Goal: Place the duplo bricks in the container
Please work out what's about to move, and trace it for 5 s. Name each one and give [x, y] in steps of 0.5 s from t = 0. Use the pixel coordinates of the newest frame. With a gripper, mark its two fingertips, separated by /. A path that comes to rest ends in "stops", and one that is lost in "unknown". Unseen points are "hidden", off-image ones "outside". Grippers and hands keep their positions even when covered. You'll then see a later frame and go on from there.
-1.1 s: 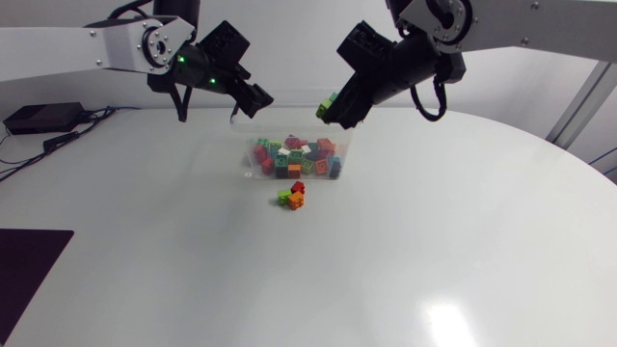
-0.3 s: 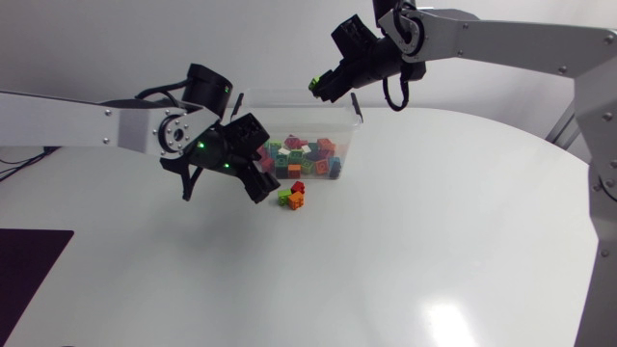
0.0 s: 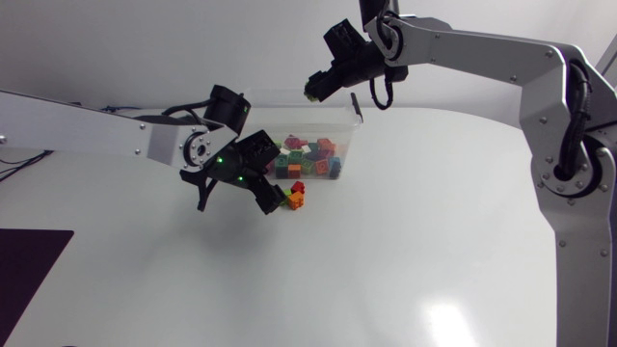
lime green duplo brick: [312, 93] [315, 140] [317, 169] [317, 169] [317, 169] hidden hidden hidden hidden hidden hidden
lime green duplo brick: [284, 198] hidden hidden hidden hidden hidden hidden [234, 78] [238, 72] [240, 71] [250, 77]
orange duplo brick: [296, 200] [296, 200] [296, 201] [295, 201] [294, 202] [281, 172] [259, 122] [247, 80] [251, 73] [253, 72] [262, 78]
robot's left gripper: [267, 176]/[286, 204] [272, 184]/[292, 209] [279, 184]/[300, 206] [282, 192]/[301, 210] [288, 198]/[299, 209] [261, 201]/[273, 212] [230, 131]/[245, 142] [236, 78]/[253, 88] [240, 77]/[257, 87] [242, 77]/[258, 86] [255, 81]/[271, 90]
robot's right gripper: [304, 96]/[323, 84] [311, 86]/[340, 69] [334, 117]/[364, 95] [338, 153]/[367, 128] [328, 178]/[356, 155] [308, 186]/[337, 167] [290, 185]/[319, 172] [282, 193]/[310, 183] [288, 196]/[310, 189] [296, 201]/[309, 197] [307, 175]/[322, 169]

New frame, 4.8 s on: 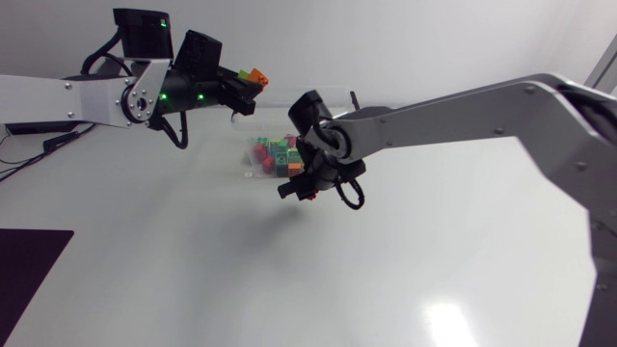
lime green duplo brick: [245, 77] [256, 78] [260, 170] stops
orange duplo brick: [257, 78] [268, 79] [283, 156] stops
red duplo brick: [309, 193] hidden hidden hidden hidden [308, 141] [310, 156] stops
robot's left gripper: [248, 83]/[264, 92] [257, 83]/[273, 91] [250, 99]/[278, 113] [234, 98]/[264, 117] [226, 125]/[255, 148] [215, 144]/[244, 170] [177, 146]/[210, 175] [137, 150]/[176, 181] [97, 169]/[145, 199] [71, 180]/[128, 205] [76, 205]/[132, 216]
robot's right gripper: [304, 198]/[318, 193] [312, 155]/[328, 150] [319, 122]/[336, 117] [309, 92]/[326, 88] [297, 97]/[312, 92] [291, 113]/[319, 100] [346, 84]/[386, 69] [430, 90]/[483, 73] [482, 129]/[546, 112] [505, 163]/[573, 149] [492, 199]/[552, 193]

